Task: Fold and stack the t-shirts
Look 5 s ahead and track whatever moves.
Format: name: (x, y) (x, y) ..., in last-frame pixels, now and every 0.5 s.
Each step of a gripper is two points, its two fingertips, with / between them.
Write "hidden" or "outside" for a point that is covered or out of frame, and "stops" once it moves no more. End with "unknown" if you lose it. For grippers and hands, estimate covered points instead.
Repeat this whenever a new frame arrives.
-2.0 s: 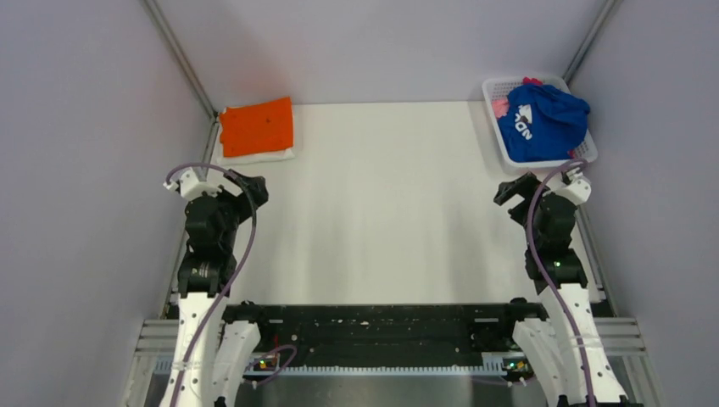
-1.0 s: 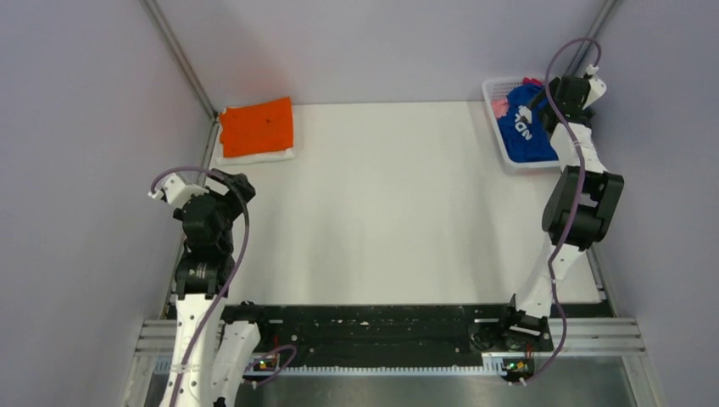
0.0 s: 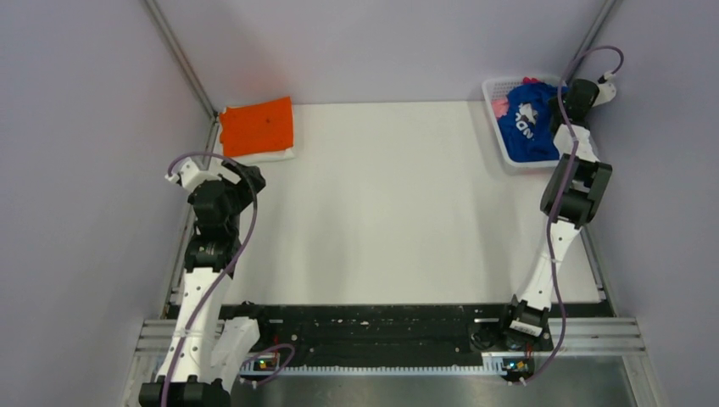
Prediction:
blue printed t-shirt: (541, 123) (537, 92) (482, 89) (433, 146) (385, 201) (389, 200) (393, 199) (392, 199) (385, 195) (378, 188) (380, 209)
robot's left gripper: (232, 190)/(255, 168) (230, 196)/(254, 174) (224, 207)/(245, 183) (232, 212)/(254, 190) (258, 217)/(280, 196) (286, 230)/(306, 210) (311, 221)/(334, 207) (329, 198)/(330, 197) (324, 184)/(324, 184) (281, 155)/(281, 155) (230, 169)/(230, 169)
robot's right gripper: (554, 98)/(555, 98) (581, 3)/(582, 4) (439, 6)/(439, 6) (371, 39)/(371, 39) (424, 189)/(439, 195) (460, 171)/(491, 183) (472, 172)/(501, 188) (444, 186)/(470, 195) (437, 189)/(438, 189) (478, 149)/(478, 149) (524, 165)/(525, 165)

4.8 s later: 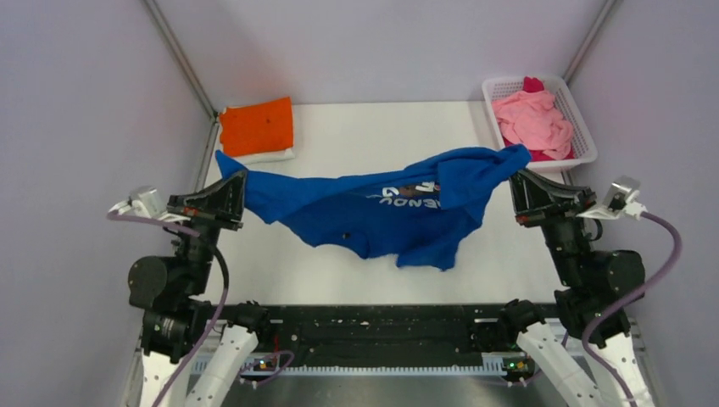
blue printed t-shirt: (380, 205) (381, 214) (376, 224) (376, 224) (376, 225) (375, 223) (371, 222) (367, 216) stops
robot's left gripper: (242, 167)/(242, 167) (237, 144)/(237, 144) (283, 113)/(308, 100) (312, 154)/(339, 144) (336, 222)/(360, 211) (330, 217)/(355, 205) (326, 215)/(350, 203) (309, 200)/(333, 185) (302, 190)/(326, 175) (304, 199)/(330, 185) (313, 228)/(338, 214)
robot's right gripper: (512, 160)/(512, 160) (523, 150)/(523, 150) (459, 197)/(474, 203) (450, 180)/(479, 190) (406, 190)/(434, 186) (407, 186)/(429, 179) (430, 189)/(430, 189) (459, 198)/(459, 198) (471, 259)/(480, 263) (449, 219)/(481, 231) (406, 188)/(434, 196)

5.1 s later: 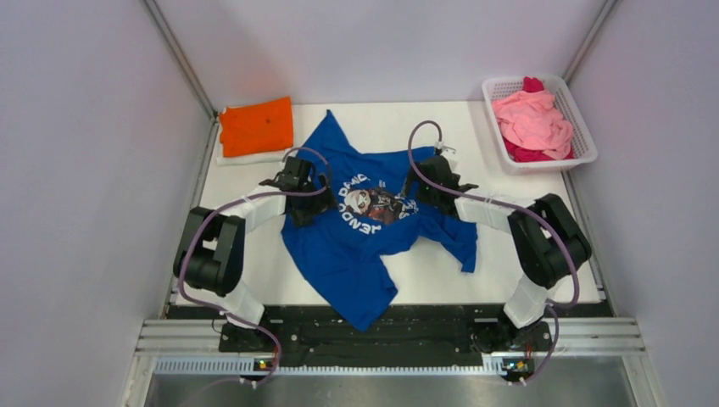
blue printed t-shirt: (366, 215) (370, 204) (371, 188) (371, 188) (371, 188) (371, 188) (371, 188) (371, 188) (371, 188) (371, 187) (372, 180)
robot's left gripper: (314, 222)/(339, 208) (300, 194)/(325, 180) (298, 173)/(322, 160) (285, 206)/(312, 190) (283, 268)/(306, 255) (289, 271)/(302, 263) (296, 265)/(296, 265) (298, 266)/(298, 266) (298, 268)/(298, 268) (298, 269)/(298, 269) (300, 223)/(300, 223)
robot's right gripper: (405, 189)/(433, 197) (425, 172)/(449, 185) (421, 152)/(445, 163) (451, 162)/(476, 176) (464, 190)/(488, 208) (466, 199)/(491, 217) (468, 218)/(492, 235) (467, 240)/(486, 251) (465, 246)/(480, 253) (466, 242)/(468, 242) (460, 213)/(461, 213)

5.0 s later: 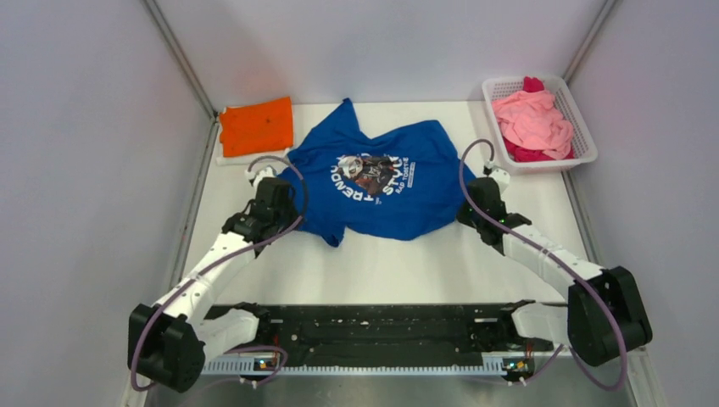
blue printed t-shirt: (372, 180) (370, 164) (376, 191) (357, 247) (384, 236) (379, 230) (379, 230) (379, 230) (380, 222) stops
robot's left gripper: (299, 217)/(299, 217) (266, 164)/(266, 164) (179, 132)/(179, 132) (128, 121)/(128, 121) (254, 88)/(254, 88) (286, 130)/(311, 120) (303, 142)/(326, 127) (329, 149)/(347, 132) (337, 112)/(355, 97) (327, 150)/(347, 134) (342, 137)/(359, 121)
robot's right gripper: (460, 209)/(461, 209) (481, 150)/(481, 151) (546, 137)/(546, 137) (575, 156)/(576, 156) (513, 132)/(513, 132) (465, 151)/(490, 158) (454, 145)/(483, 154) (446, 153)/(474, 161) (443, 158)/(472, 165) (435, 165)/(462, 172) (438, 158)/(465, 166)

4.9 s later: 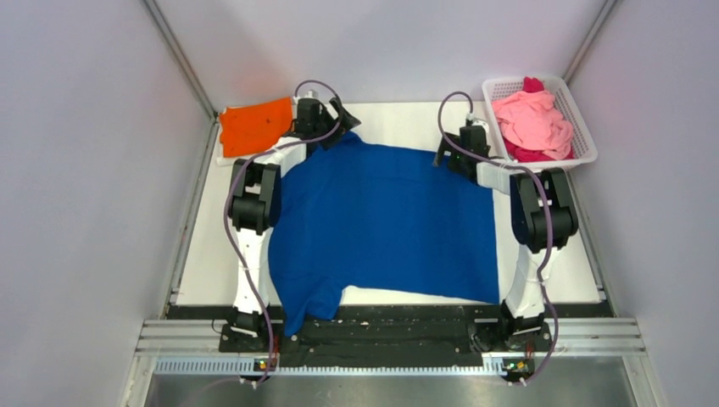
robot's left gripper: (341, 138)/(358, 122) (344, 140)/(360, 124) (352, 113)/(365, 97) (337, 121)/(355, 107) (329, 139)/(348, 123) (332, 139)/(350, 122) (340, 123)/(356, 105) (342, 111)/(358, 95) (324, 130)/(345, 113) (317, 179)/(340, 163) (314, 206)/(337, 192)
robot's right gripper: (437, 160)/(464, 168) (444, 135)/(471, 141) (440, 136)/(466, 140) (427, 153)/(454, 156) (426, 163)/(453, 166) (427, 163)/(454, 167) (428, 164)/(455, 168) (429, 169)/(456, 172) (383, 141)/(408, 130) (355, 137)/(373, 128) (348, 141)/(362, 135)

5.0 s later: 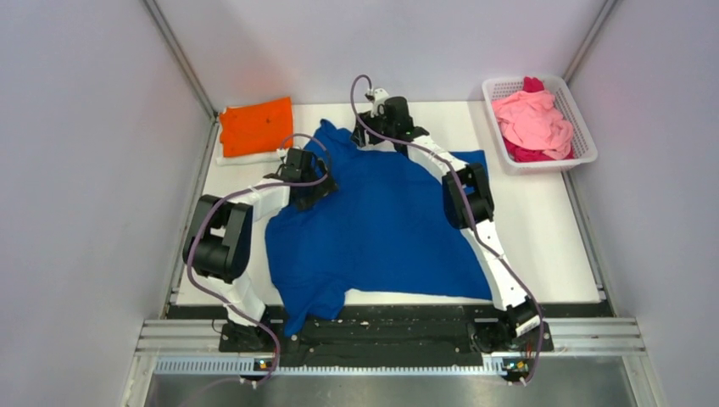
blue printed t-shirt: (376, 223) (376, 227) (376, 228) (376, 228) (378, 225) (379, 224) (376, 223) (376, 223) (380, 206) (384, 193) (384, 192)
robot's left gripper: (314, 205)/(337, 191) (312, 223)/(337, 209) (316, 156)/(339, 139) (326, 157)/(346, 140) (333, 145)/(352, 128) (352, 122)/(370, 108) (313, 143)/(339, 129) (309, 208)/(337, 199) (313, 174)/(339, 164) (321, 160)/(346, 152) (309, 212)/(340, 204)
robot's right gripper: (348, 140)/(363, 134) (342, 148)/(356, 141) (375, 144)/(399, 138) (410, 177)/(437, 179) (410, 180)/(437, 182) (413, 182)/(440, 184) (425, 187)/(453, 193) (434, 206)/(463, 214) (435, 179)/(463, 186) (437, 168)/(465, 174) (463, 189)/(491, 203)

